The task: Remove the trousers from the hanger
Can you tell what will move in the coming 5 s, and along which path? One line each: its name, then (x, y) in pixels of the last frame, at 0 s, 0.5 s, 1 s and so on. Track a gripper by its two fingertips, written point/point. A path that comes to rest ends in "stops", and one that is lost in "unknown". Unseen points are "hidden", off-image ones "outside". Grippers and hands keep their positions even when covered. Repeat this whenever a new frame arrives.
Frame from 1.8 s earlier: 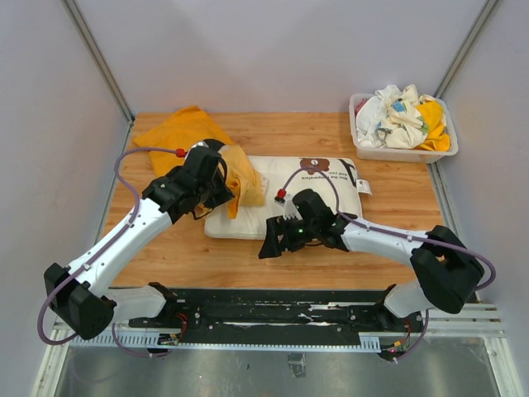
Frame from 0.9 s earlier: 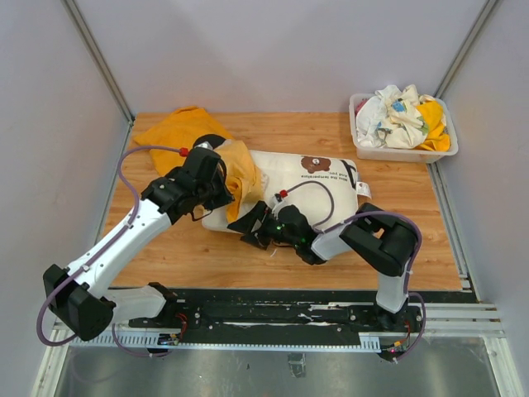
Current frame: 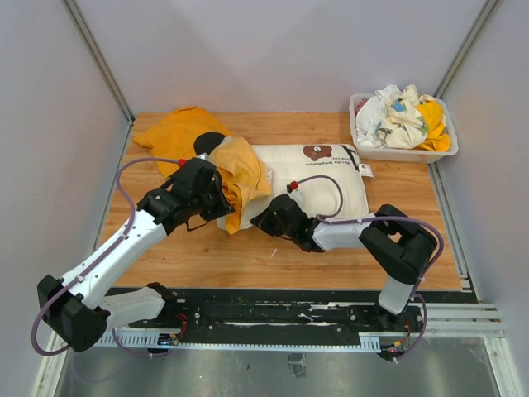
white pillow: (292, 186) (297, 170) (292, 170) (292, 169) (291, 170) (292, 179) (294, 187) (293, 181) (292, 175) stops
yellow printed pillowcase: (202, 158) (199, 156) (195, 151) (190, 159) (190, 173) (202, 204) (211, 226) (213, 218) (215, 211) stops
robot's left gripper: (233, 209)/(233, 209) (233, 218)/(233, 218) (244, 198)/(244, 198) (255, 194)/(255, 194) (270, 161)/(270, 161) (278, 150)/(278, 150) (275, 145)/(275, 145) (246, 116)/(247, 115) (230, 97)/(235, 92) (231, 165)/(238, 162) (217, 215)/(226, 213)
robot's right gripper: (253, 220)/(253, 220) (250, 185)/(251, 186) (238, 189)/(239, 189) (234, 191)/(235, 191) (233, 179)/(233, 179) (254, 191)/(255, 191) (260, 190)/(261, 190) (240, 141)/(241, 141) (259, 144)/(272, 149) (269, 143)/(283, 146) (263, 191)/(278, 189)

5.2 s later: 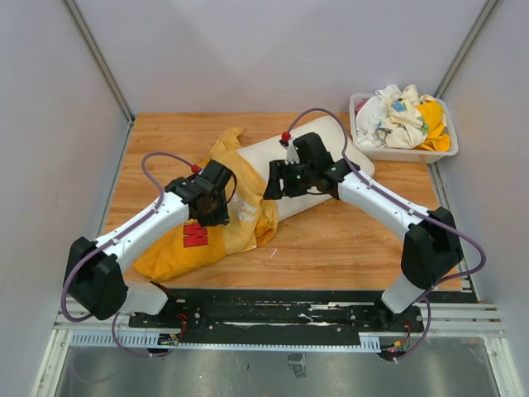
yellow printed pillowcase: (215, 211) (215, 211) (208, 204) (212, 189) (210, 193) (213, 195) (212, 198) stops
robot's left gripper: (216, 224)/(225, 222) (212, 233)/(215, 233) (201, 190)/(201, 190) (164, 140)/(164, 140) (158, 161)/(166, 159) (187, 178)/(202, 173) (236, 173)/(247, 169) (249, 181)/(261, 176) (255, 185)/(255, 185) stops
robot's right gripper: (265, 197)/(280, 194) (268, 204)/(283, 202) (270, 207)/(285, 204) (271, 210)/(286, 207) (271, 209)/(286, 207) (272, 209)/(288, 207) (294, 193)/(311, 193) (304, 200)/(321, 200) (313, 191)/(331, 193) (341, 175)/(359, 184) (356, 164)/(371, 177)

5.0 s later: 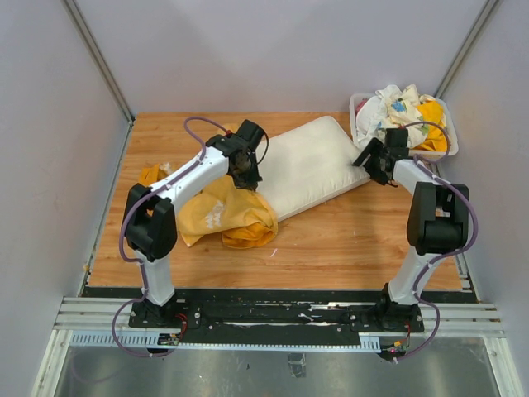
white pillow: (292, 175) (287, 176) (280, 179) (277, 184) (273, 183) (272, 184) (272, 185) (272, 184) (273, 181) (274, 176) (275, 170)
yellow printed pillowcase: (212, 202) (208, 198) (200, 190) (196, 184) (188, 184) (186, 181) (186, 181) (185, 180) (184, 179) stops
robot's left gripper: (254, 189)/(254, 189) (260, 186)/(260, 186) (273, 167)/(273, 167) (274, 182)/(276, 182) (235, 194)/(245, 194) (226, 221)/(237, 224) (223, 226)/(223, 226) (226, 214)/(226, 214) (229, 219)/(229, 219) (233, 218)/(233, 218) (239, 213)/(239, 213)
robot's right gripper: (355, 165)/(370, 177) (347, 174)/(347, 174) (333, 184)/(334, 185) (330, 198)/(330, 198) (323, 203)/(333, 207) (323, 209)/(333, 214) (322, 214)/(336, 219) (289, 223)/(303, 228) (248, 215)/(261, 225) (249, 206)/(253, 210) (253, 193)/(254, 193)

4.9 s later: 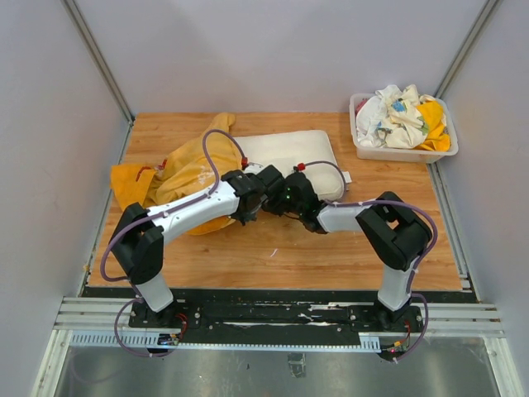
white pillow: (276, 172) (272, 163) (272, 163) (272, 166) (270, 182) (268, 190) stops
yellow printed pillowcase: (181, 177) (183, 176) (186, 186) (187, 191) (188, 207) (188, 215) (187, 215) (185, 218) (185, 223) stops
robot's left gripper: (237, 216)/(237, 216) (255, 189)/(255, 189) (253, 175)/(253, 175) (256, 175)/(256, 175) (250, 191)/(260, 191) (223, 172)/(233, 169) (210, 159)/(222, 154) (204, 173)/(218, 169) (190, 173)/(205, 169) (197, 177)/(208, 175) (204, 173)/(204, 173)
robot's right gripper: (253, 199)/(254, 199) (241, 167)/(241, 167) (242, 168)/(243, 168) (244, 181)/(244, 181) (255, 224)/(256, 224) (261, 236)/(269, 235) (265, 237)/(273, 236) (265, 238)/(274, 236) (266, 239)/(274, 237) (266, 239)/(274, 237) (271, 238)/(280, 236)

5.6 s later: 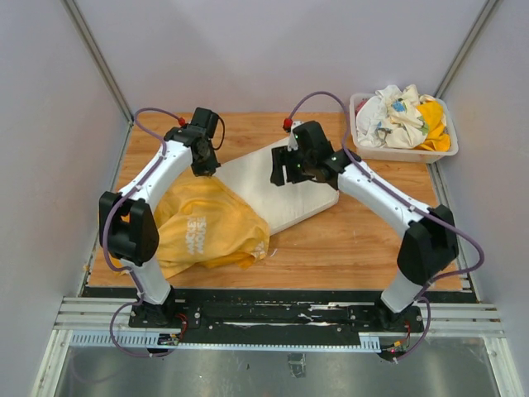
white pillow: (266, 193) (267, 193) (272, 194) (271, 195) (255, 200) (241, 201) (242, 202) (239, 203) (237, 205) stops
yellow printed pillowcase: (188, 224) (188, 224) (189, 221) (188, 219) (179, 214) (172, 201) (179, 193) (175, 195) stops
robot's left gripper: (210, 174)/(210, 174) (215, 173)/(215, 173) (221, 167)/(221, 167) (228, 165)/(228, 165) (240, 157)/(240, 157) (261, 159)/(261, 159) (274, 169)/(274, 169) (239, 166)/(248, 166) (206, 222)/(220, 223) (203, 226)/(204, 226) (207, 226)/(207, 226)
robot's right gripper: (273, 179)/(291, 175) (262, 148)/(279, 148) (296, 153)/(315, 155) (301, 158)/(310, 160) (278, 172)/(278, 172) (271, 174)/(272, 174) (282, 179)/(283, 179) (282, 180)/(283, 181) (283, 184)/(285, 185) (286, 200)/(295, 203) (277, 226)/(289, 227)

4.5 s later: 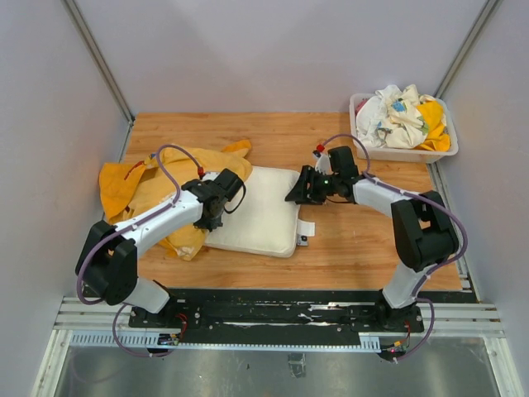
white pillow: (236, 208) (236, 209) (233, 209) (230, 198) (234, 195) (236, 202) (236, 205) (236, 207) stops
robot's left gripper: (203, 226)/(204, 226) (207, 226)/(207, 226) (227, 224)/(227, 224) (248, 204)/(248, 204) (258, 190)/(258, 190) (249, 217)/(249, 217) (231, 237)/(239, 236) (216, 267)/(226, 262) (205, 282)/(215, 272) (191, 275)/(203, 261) (189, 264)/(198, 252)
robot's right gripper: (286, 199)/(295, 202) (278, 226)/(289, 227) (269, 233)/(270, 233) (257, 203)/(257, 203) (271, 193)/(271, 193) (278, 217)/(279, 217) (281, 225)/(281, 225) (280, 227)/(286, 228) (287, 235)/(298, 235) (288, 245)/(301, 244) (287, 247)/(299, 247)

